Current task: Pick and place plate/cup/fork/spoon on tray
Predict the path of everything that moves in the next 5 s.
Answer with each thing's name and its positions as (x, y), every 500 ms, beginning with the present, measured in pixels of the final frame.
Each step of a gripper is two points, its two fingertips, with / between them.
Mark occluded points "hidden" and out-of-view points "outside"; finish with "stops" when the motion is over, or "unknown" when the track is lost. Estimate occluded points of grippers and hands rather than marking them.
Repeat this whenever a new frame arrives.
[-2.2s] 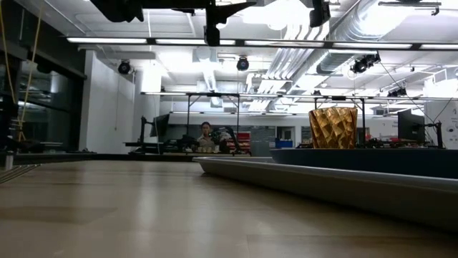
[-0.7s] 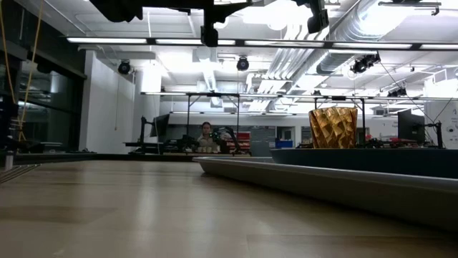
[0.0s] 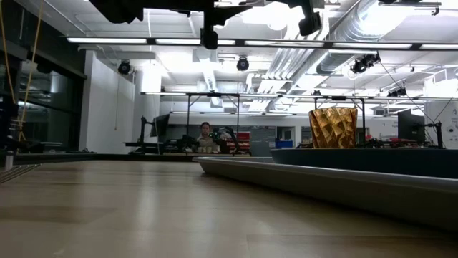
metal spoon with pink handle: (260, 6) (260, 2) (241, 14) (225, 50) (233, 108) (254, 134) (254, 135) (259, 129) (262, 130) (273, 130) (243, 133)
blue plate: (379, 163) (379, 163) (379, 163) (379, 163) (379, 163) (380, 163) (383, 163) (388, 163) (394, 163) (404, 163) (406, 163)
robot's left gripper: (252, 6)/outside outside (240, 3)/(240, 3) (216, 37)/(216, 37) (224, 114)/(225, 114) (241, 134)/(241, 134) (243, 130)/(243, 130) (248, 123)/(248, 123) (248, 121)/(248, 121) (263, 125)/(263, 125) (233, 125)/(233, 125)
robot's right gripper: outside outside outside outside outside/(326, 7) outside/(327, 14) stops

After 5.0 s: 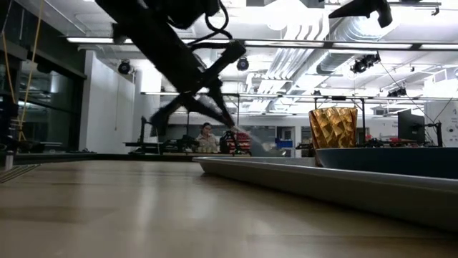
metal spoon with pink handle: (243, 133) (266, 143) (263, 153) (264, 158) (266, 161) stops
metal fork with pink handle: (11, 174) (11, 174) (11, 174) (11, 174) (11, 174) (11, 174) (11, 174) (11, 174) (11, 174) (8, 174) (81, 118)
robot's left gripper: (233, 125)/(233, 125) (256, 137)/(256, 137) (250, 152)/(253, 149) (244, 157)/(250, 152) (236, 163)/(247, 154) (235, 146)/(247, 136) (179, 62)/(183, 44) outside outside outside (47, 128)/(45, 129)

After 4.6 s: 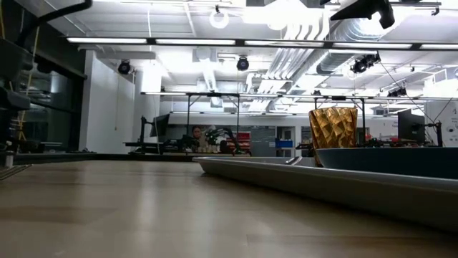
metal fork with pink handle: (7, 174) (99, 105) (179, 57) (215, 44) (223, 39) (230, 33) (256, 37) (303, 67) (269, 112) (275, 138) (280, 146)
robot's left gripper: outside (90, 105)/(90, 105) (200, 51)/(201, 49) (228, 42)/(229, 40) (229, 34)/(231, 33) (232, 30)/(234, 29) (227, 27)/(237, 15) outside stops
robot's right gripper: (321, 4)/(330, 18) outside/(321, 17) outside/(264, 7) (235, 4)/(245, 20) (241, 10)/(253, 24) (244, 15)/(248, 20) (268, 22)/(268, 22) (315, 60)/(315, 61) (290, 109)/(290, 109) (300, 124)/(300, 124) (302, 137)/(302, 137)

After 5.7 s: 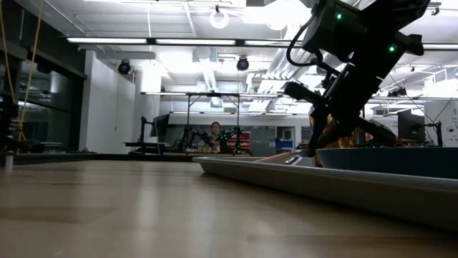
metal spoon with pink handle: (266, 161) (266, 161) (266, 161) (266, 161) (266, 161) (266, 161) (266, 161) (266, 161) (266, 161) (273, 161) (280, 161)
gold textured cup: (333, 137) (331, 138) (328, 138) (325, 138) (322, 138) (322, 138) (322, 138) (322, 138) (322, 138) (327, 139) (332, 139)
light grey tray: (343, 182) (343, 182) (343, 182) (343, 182) (343, 182) (343, 182) (343, 182) (343, 182) (343, 182) (349, 181) (354, 179)
robot's right gripper: (308, 152)/(308, 152) (312, 164)/(312, 164) (307, 162)/(320, 168) (306, 148)/(319, 154) (254, 89)/(255, 90) (235, 132)/(235, 132) (253, 158)/(253, 158) (253, 170)/(253, 170) (249, 167)/(249, 167) (278, 170)/(278, 170) (316, 155)/(316, 155)

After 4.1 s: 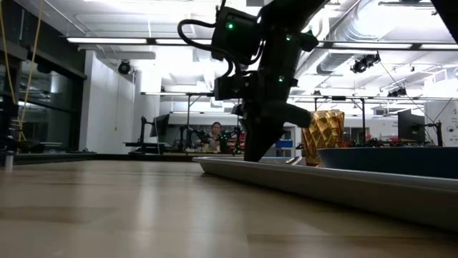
metal spoon with pink handle: (266, 161) (275, 161) (280, 161) stops
metal fork with pink handle: (290, 165) hidden hidden (304, 164) stops
gold textured cup: (322, 138) (329, 139) (332, 139) (330, 139) (332, 139) stops
light grey tray: (343, 182) (350, 180) (354, 179) stops
robot's right gripper: (248, 167)/(248, 167) (293, 171)/(293, 171) (323, 149)/(323, 149) (350, 161)/(350, 161) (347, 161)/(347, 161) (350, 134)/(350, 134) (350, 132)/(350, 132) (350, 110)/(350, 110) (344, 88)/(344, 88) (358, 122)/(358, 122) (349, 120)/(349, 120)

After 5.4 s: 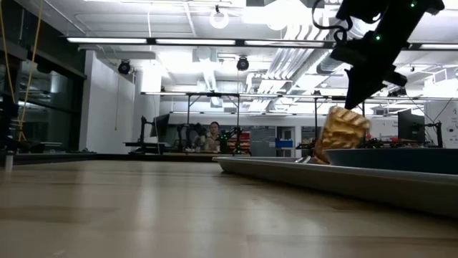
gold textured cup: (340, 137) (357, 145) (361, 145) (359, 145) (357, 144) (352, 140) (346, 135) (340, 132) (338, 136) stops
robot's right gripper: (347, 109)/(347, 109) (349, 101)/(349, 101) (383, 88)/(385, 91) (359, 110)/(377, 127) (359, 123)/(375, 136) (363, 89)/(363, 89) (348, 90)/(348, 90) (332, 115)/(332, 115) (328, 118)/(328, 118) (327, 118)/(329, 118) (314, 105)/(320, 105)

